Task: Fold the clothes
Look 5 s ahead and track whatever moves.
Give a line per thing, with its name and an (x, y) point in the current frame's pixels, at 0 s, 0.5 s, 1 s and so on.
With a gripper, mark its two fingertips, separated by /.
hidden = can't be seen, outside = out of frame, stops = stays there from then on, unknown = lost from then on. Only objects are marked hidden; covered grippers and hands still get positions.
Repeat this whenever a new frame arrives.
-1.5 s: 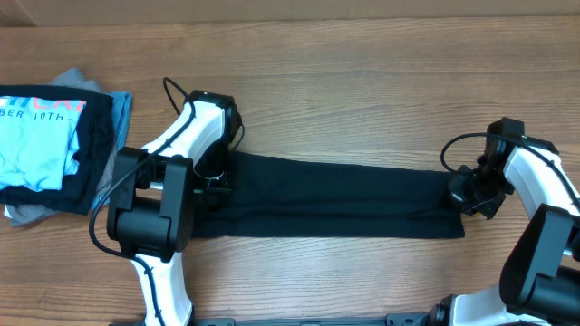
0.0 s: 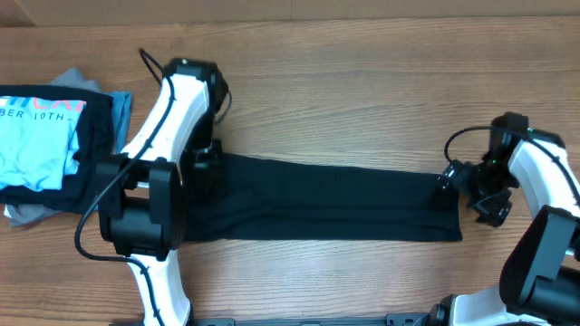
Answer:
robot's left gripper: (175, 187)/(204, 187) (230, 165)/(230, 165) (274, 202)/(274, 202) (271, 210)/(271, 210) (280, 202)/(280, 202) (290, 206)/(290, 206) (299, 204)/(299, 204) (306, 222)/(306, 222) (309, 227)/(310, 227) (322, 191)/(323, 191) (320, 190)/(320, 190)
robot's right gripper: (441, 194)/(478, 220) (441, 178)/(457, 188) (403, 195)/(403, 195) (394, 200)/(394, 200) (391, 210)/(391, 210) (390, 229)/(390, 229) (392, 228)/(392, 228) (393, 218)/(393, 218) (395, 203)/(395, 203) (401, 207)/(401, 207) (406, 237)/(406, 237)

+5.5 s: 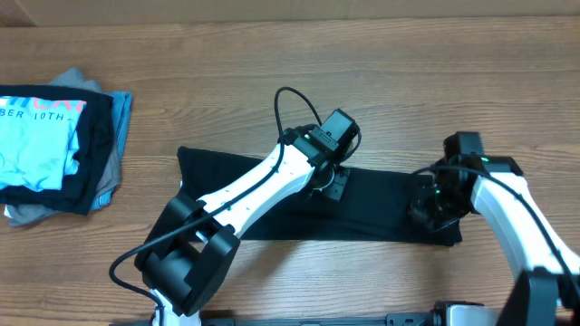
robot's left gripper: (328, 188)/(328, 188) (264, 198)/(275, 203) (246, 192)/(257, 198) (251, 210)/(260, 217) (224, 202)/(258, 223) (229, 208)/(252, 227) (232, 212)/(247, 224) (234, 210)/(249, 224) (239, 218)/(239, 218) (233, 214)/(243, 224) (235, 219)/(238, 223)
robot's right gripper: (411, 213)/(412, 213) (437, 189)/(442, 192) (475, 175)/(501, 210) stops

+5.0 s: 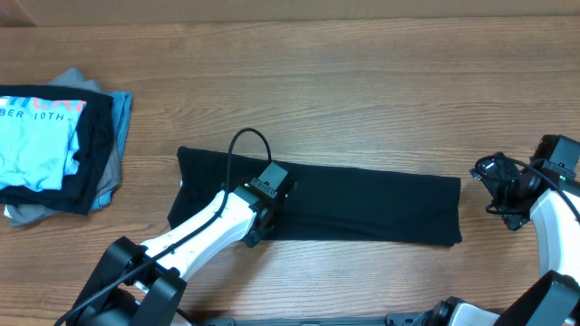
robot's left gripper: (235, 219)/(238, 223) (232, 222)/(232, 222) (233, 229)/(234, 230) (222, 224)/(242, 245) (263, 195)/(266, 197) (254, 228)/(258, 229) (264, 235)/(264, 235) (285, 214)/(285, 214) (294, 230)/(294, 230) (267, 184)/(280, 184) (211, 194)/(211, 194)
robot's right gripper: (475, 174)/(501, 209) (475, 174)/(501, 209) (475, 174)/(501, 209) (475, 174)/(501, 209) (475, 174)/(501, 209) (475, 174)/(501, 209) (475, 174)/(501, 209) (475, 174)/(501, 209) (475, 174)/(501, 209) (476, 172)/(502, 207) (457, 144)/(476, 175)

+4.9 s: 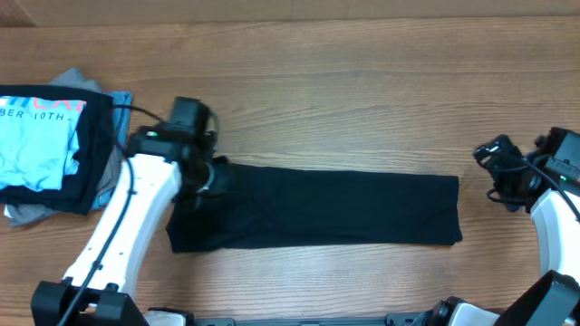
robot's left gripper: (218, 193)/(218, 193) (232, 196)/(232, 196) (293, 186)/(293, 186) (288, 204)/(288, 204) (281, 203)/(281, 203) (281, 201)/(281, 201) (274, 171)/(276, 171) (243, 169)/(244, 169) (241, 175)/(241, 175) (240, 169)/(240, 169) (231, 148)/(231, 148)
robot's right gripper: (472, 150)/(495, 184) (389, 184)/(391, 185) (359, 207)/(359, 207) (361, 209)/(361, 209) (384, 204)/(384, 204) (422, 192)/(422, 192) (417, 169)/(417, 169) (391, 172)/(391, 172) (427, 180)/(427, 180) (440, 172)/(440, 172) (442, 155)/(442, 155)

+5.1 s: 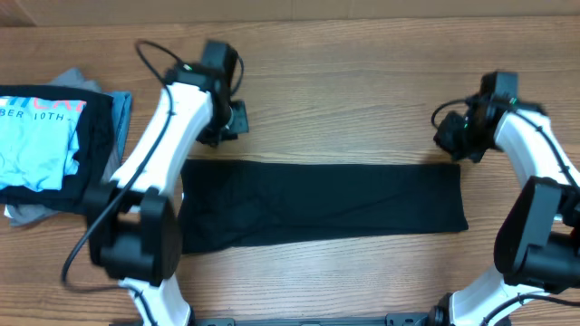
black folded garment: (315, 202) (315, 202) (315, 202) (315, 202) (315, 202) (315, 202) (319, 192) (322, 182) stops
robot's left gripper: (225, 133)/(226, 133) (207, 201)/(225, 199) (217, 241)/(220, 241) (217, 232)/(217, 232) (213, 234)/(214, 234) (216, 225)/(216, 225) (217, 219)/(217, 219) (224, 153)/(224, 153) (214, 130)/(233, 127) (202, 131)/(246, 126) (202, 131)/(246, 126)
robot's right gripper: (441, 143)/(441, 143) (395, 162)/(396, 162) (392, 151)/(426, 165) (395, 147)/(430, 160) (396, 139)/(432, 151) (396, 139)/(432, 151) (396, 139)/(432, 151) (396, 139)/(432, 151) (396, 139)/(432, 151) (443, 161)/(443, 161) (460, 190)/(460, 190)

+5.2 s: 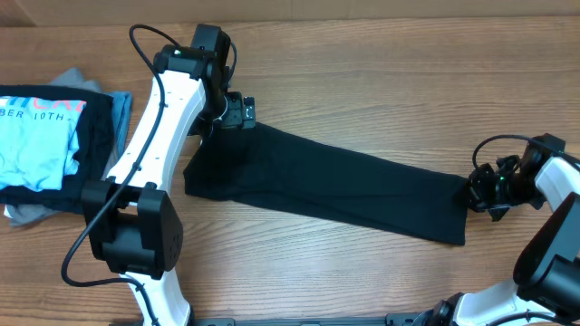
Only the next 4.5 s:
robot's right gripper: (455, 197)/(455, 197) (470, 200)/(470, 200) (505, 168)/(505, 168) (451, 179)/(451, 179) (441, 189)/(441, 189) (445, 159)/(445, 159) (458, 134)/(458, 134) (437, 174)/(437, 174) (441, 197)/(441, 197) (457, 205)/(457, 205)

